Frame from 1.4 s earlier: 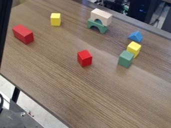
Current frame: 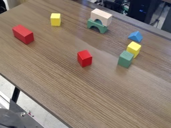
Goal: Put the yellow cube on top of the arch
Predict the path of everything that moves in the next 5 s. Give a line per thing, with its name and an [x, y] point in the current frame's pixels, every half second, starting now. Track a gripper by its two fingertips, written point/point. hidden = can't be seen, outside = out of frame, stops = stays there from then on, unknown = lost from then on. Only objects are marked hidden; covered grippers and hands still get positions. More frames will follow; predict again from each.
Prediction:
yellow cube: [56, 20] [56, 20] [56, 20] [56, 20] [56, 21] [56, 21] hidden hidden [104, 2] stops
black robot gripper: outside outside [57, 17]/[57, 5] [57, 20]/[57, 9] [58, 26]/[57, 17] [57, 27]/[57, 19] outside outside [103, 9]/[106, 2] [103, 9]/[105, 1] [102, 8]/[105, 1]

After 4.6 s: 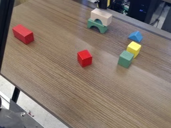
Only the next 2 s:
yellow cube: [103, 2] [103, 2] [100, 5] [100, 6] [99, 7]
black robot gripper: [103, 8]/[105, 1] [102, 8]/[105, 1] [99, 11]/[102, 4] [98, 10]/[103, 2] [97, 9]/[104, 1]

